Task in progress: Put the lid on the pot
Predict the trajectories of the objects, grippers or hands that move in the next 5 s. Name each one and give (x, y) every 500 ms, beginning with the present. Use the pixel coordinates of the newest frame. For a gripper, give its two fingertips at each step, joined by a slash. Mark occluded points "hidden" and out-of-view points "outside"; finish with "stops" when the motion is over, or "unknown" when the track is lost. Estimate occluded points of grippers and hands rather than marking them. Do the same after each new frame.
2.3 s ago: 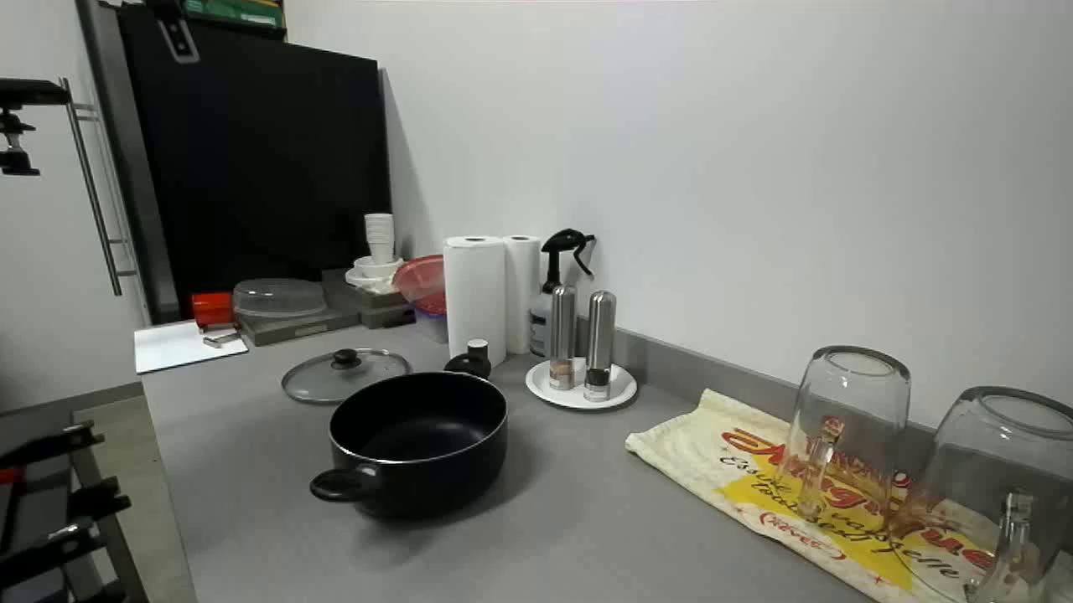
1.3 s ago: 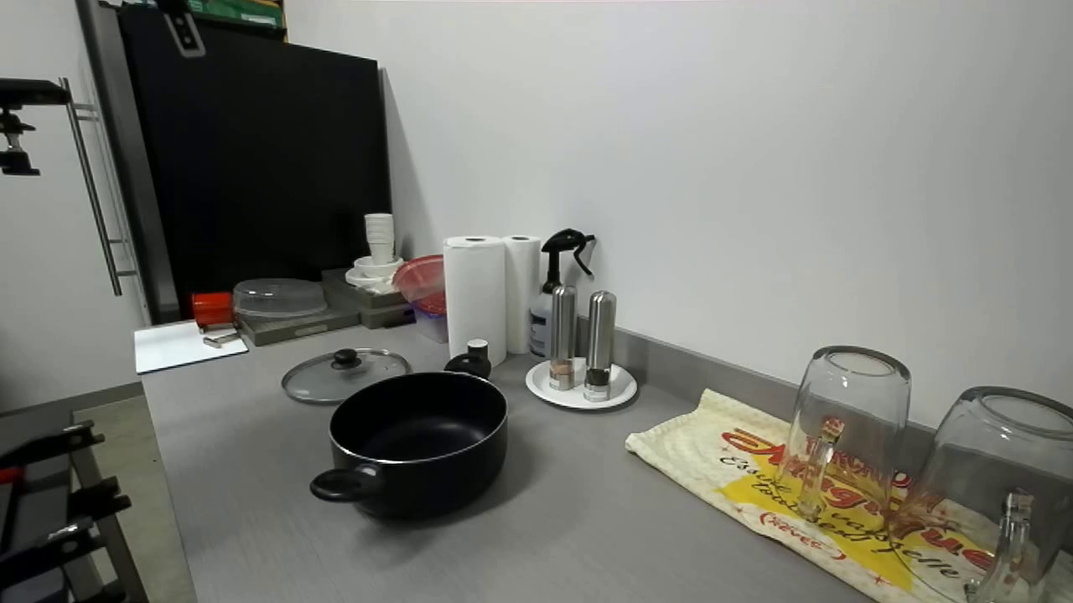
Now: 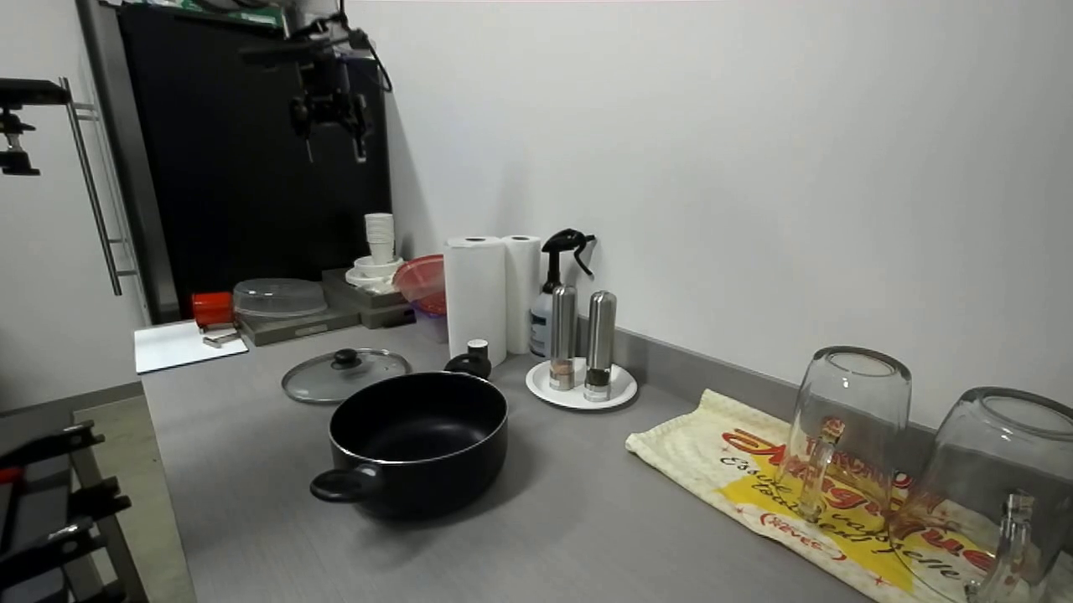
gripper: (362, 162)/(322, 162) (339, 239)/(297, 236) (312, 293)/(266, 291) (343, 275)/(308, 275) (352, 319)/(323, 316) (345, 334)/(317, 330) (359, 343)/(332, 339) (374, 335)/(349, 331) (375, 343)/(351, 338) (357, 355)/(335, 345) (354, 355)/(334, 345)

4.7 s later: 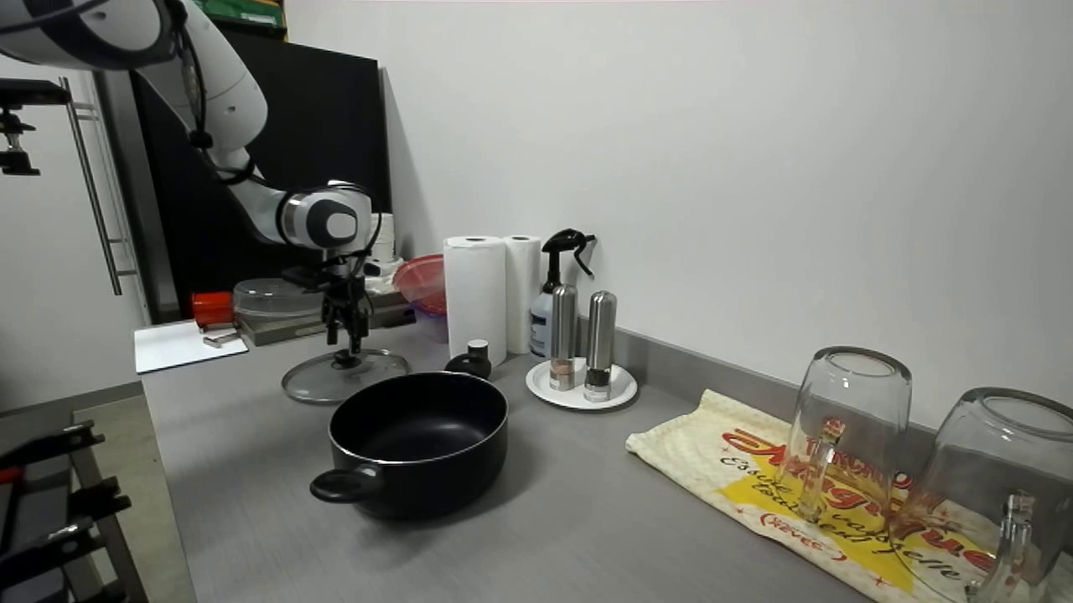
glass lid with black knob: (345, 375) (345, 375) (345, 375) (346, 374) (347, 366) (355, 324) (367, 255) (379, 195) (391, 181) (372, 238) (362, 294)
gripper: (354, 355)/(333, 344) (354, 358)/(334, 347) (352, 365)/(334, 355) (348, 364)/(337, 358) (348, 363)/(337, 358) (361, 321)/(349, 317) (369, 238)/(356, 237) (378, 171)/(365, 172) (397, 149)/(385, 153) (373, 214)/(364, 215) (349, 286)/(340, 281)

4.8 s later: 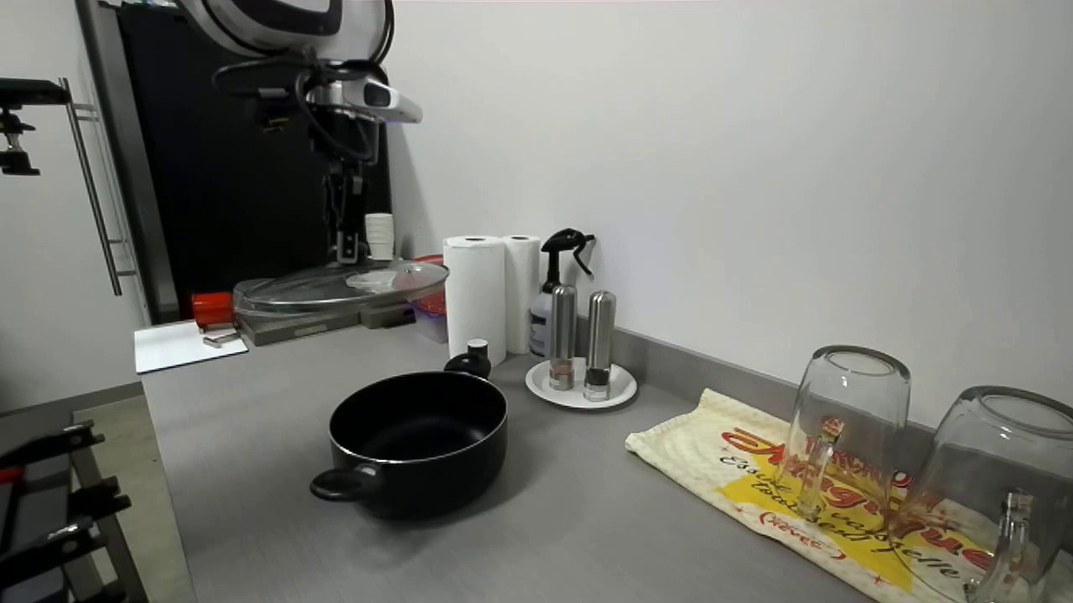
glass lid with black knob: (345, 286) (388, 305) (430, 324) (447, 339) (444, 361) (429, 389) (427, 404) (429, 407) (428, 407) (425, 408) (414, 410)
gripper: (349, 263)/(341, 260) (368, 310)/(358, 304) (431, 307)/(418, 301) (456, 312)/(443, 305) (447, 345)/(434, 336) (433, 370)/(421, 360) (428, 392)/(417, 380) (432, 391)/(421, 379) (430, 391)/(419, 379) (426, 393)/(416, 380) (415, 395)/(403, 382)

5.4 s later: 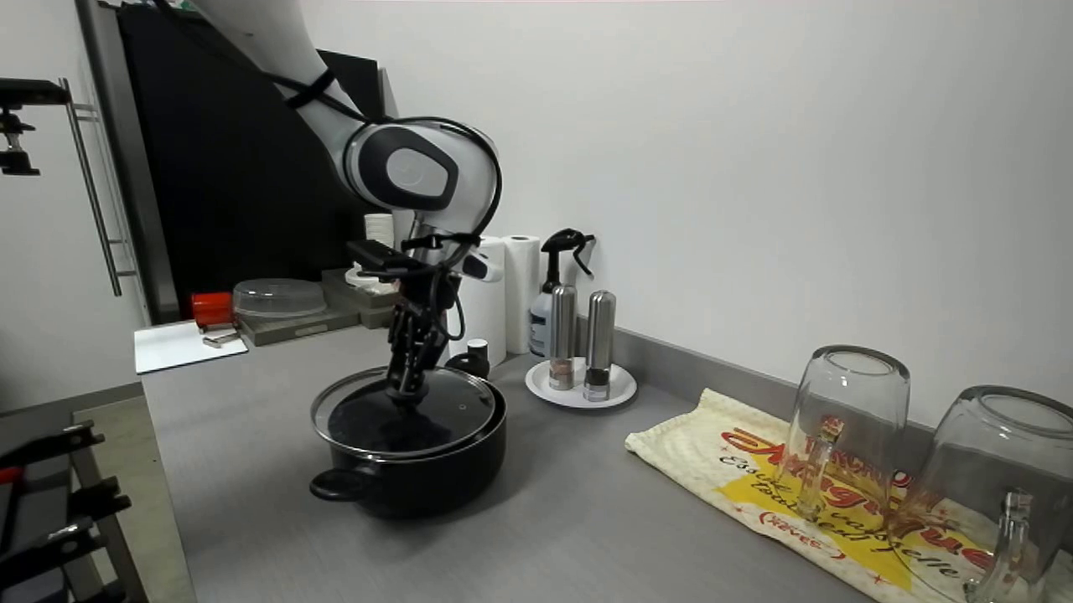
gripper: (407, 395)/(394, 382) (407, 396)/(395, 383) (412, 395)/(399, 382) (416, 395)/(402, 383) (417, 395)/(402, 383) (419, 398)/(404, 387) (425, 398)/(410, 387) stops

